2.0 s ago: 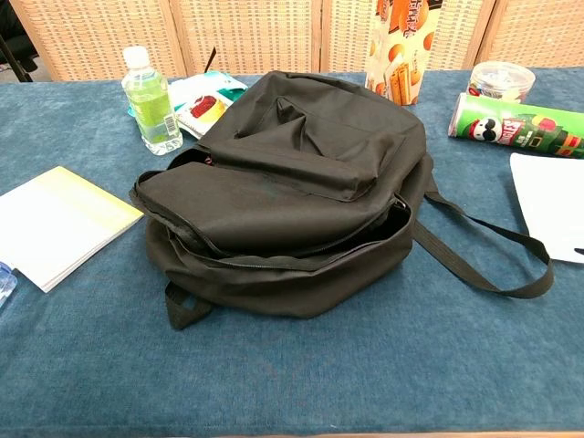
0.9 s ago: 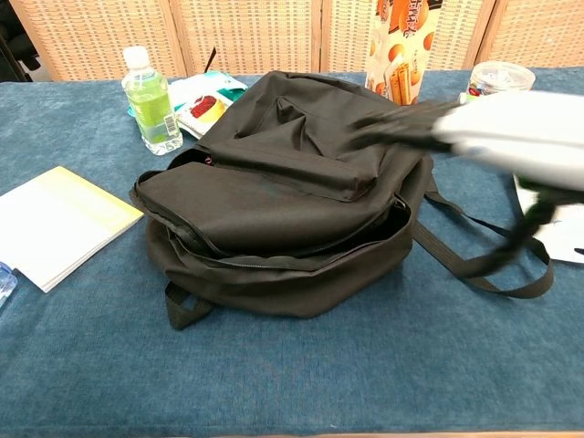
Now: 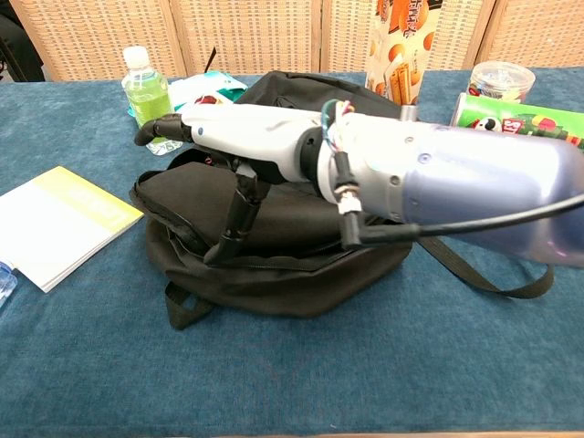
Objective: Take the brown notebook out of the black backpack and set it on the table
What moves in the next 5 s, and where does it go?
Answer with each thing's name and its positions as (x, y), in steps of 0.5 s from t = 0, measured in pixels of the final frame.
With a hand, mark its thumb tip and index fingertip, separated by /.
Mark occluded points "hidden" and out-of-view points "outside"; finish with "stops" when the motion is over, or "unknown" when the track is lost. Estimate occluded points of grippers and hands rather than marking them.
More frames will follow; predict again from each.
black backpack: (285, 193) (285, 193) (285, 193) (285, 191) (285, 185) (285, 177) (285, 172) (285, 167) (286, 165) (287, 162) (289, 160)
left robot hand: outside outside outside outside outside (77, 199)/(138, 66) (145, 206)/(205, 82) (214, 210)/(269, 95) (261, 227)/(308, 130) (299, 245)/(349, 159) (296, 245)/(351, 164)
right robot hand: (207, 261)/(139, 141) (202, 243)/(151, 134) (238, 225)/(216, 187) (258, 177)/(239, 150) (283, 100)/(267, 66) (305, 73)/(291, 42) (316, 64)/(302, 34) (317, 47)/(304, 17) (326, 42)/(312, 12) (341, 39)/(328, 7) (352, 26)/(339, 0)

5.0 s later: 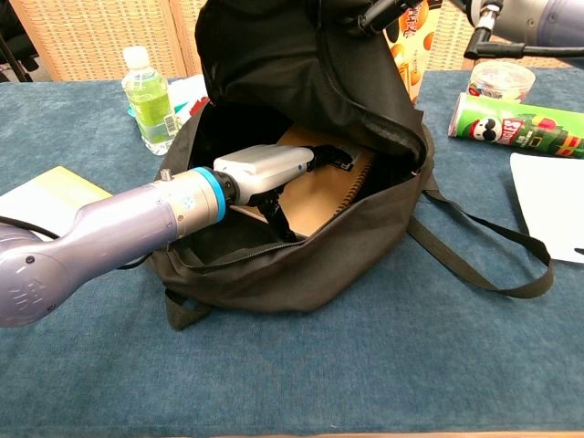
black backpack: (289, 160) (293, 157) (295, 155) (296, 155) (298, 154) (298, 155) (299, 158) (300, 162) (300, 165) (301, 170) (300, 177)
brown spiral notebook: (300, 180) (303, 172) (307, 163) (308, 154) (311, 149) (309, 146) (303, 150) (283, 156) (227, 120) (214, 73) (44, 109)
left robot hand: (296, 245)/(351, 164) (293, 234)/(351, 162) (297, 217)/(343, 158) (301, 200)/(338, 160) (306, 182)/(327, 164) (302, 171)/(321, 160) (292, 158)/(314, 145) (261, 129)/(284, 119) (198, 24)/(222, 14) outside outside
right robot hand: (352, 26)/(339, 0) (361, 9)/(348, 0) (367, 10)/(355, 0) (369, 11)/(357, 0) (373, 9)/(360, 0) (383, 11)/(369, 0) (390, 17)/(378, 0) (395, 26)/(383, 0) (397, 45)/(387, 8) (395, 57)/(384, 20) (383, 66)/(371, 33)

